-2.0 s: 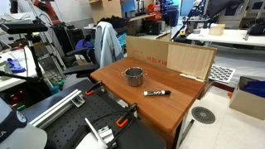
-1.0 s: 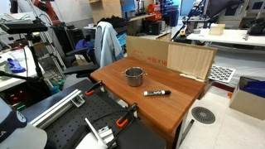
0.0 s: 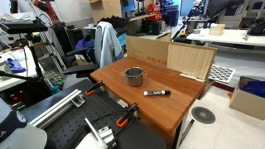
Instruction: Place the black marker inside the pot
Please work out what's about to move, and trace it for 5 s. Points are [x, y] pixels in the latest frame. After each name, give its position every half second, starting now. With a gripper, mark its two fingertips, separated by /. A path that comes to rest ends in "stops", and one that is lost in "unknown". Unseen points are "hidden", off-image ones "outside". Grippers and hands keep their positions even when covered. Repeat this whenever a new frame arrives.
black and white marker: [157, 93] [157, 93] [157, 93] [157, 93] [157, 93] [157, 93] [157, 93] [157, 93] [158, 94] [158, 83] [159, 61]
gripper: [142, 1]/[127, 6] [153, 35]/[142, 32] [160, 66]/[152, 57] [166, 86]/[160, 74] [167, 98]/[162, 85] [168, 98]/[165, 85] [167, 102]/[164, 89] [165, 100]/[162, 92] [165, 99]/[164, 96] [166, 90]/[165, 87] [167, 61]/[166, 59]

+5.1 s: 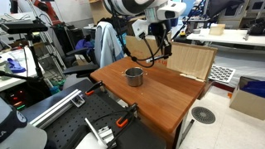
black and white marker: [159, 58] [149, 56] [142, 60] [141, 62] [139, 60] [142, 56] [139, 60] [138, 68] [137, 74] stops
gripper: [166, 59]/[165, 56] [155, 56]/[154, 54] [148, 59]/[146, 58] [149, 60]/[147, 58] [146, 58]/[143, 57] [149, 52]/[147, 51] [146, 57]/[143, 56] [145, 65]/[143, 64] [146, 71]/[141, 68] [147, 70]/[140, 65] [149, 59]/[142, 54]

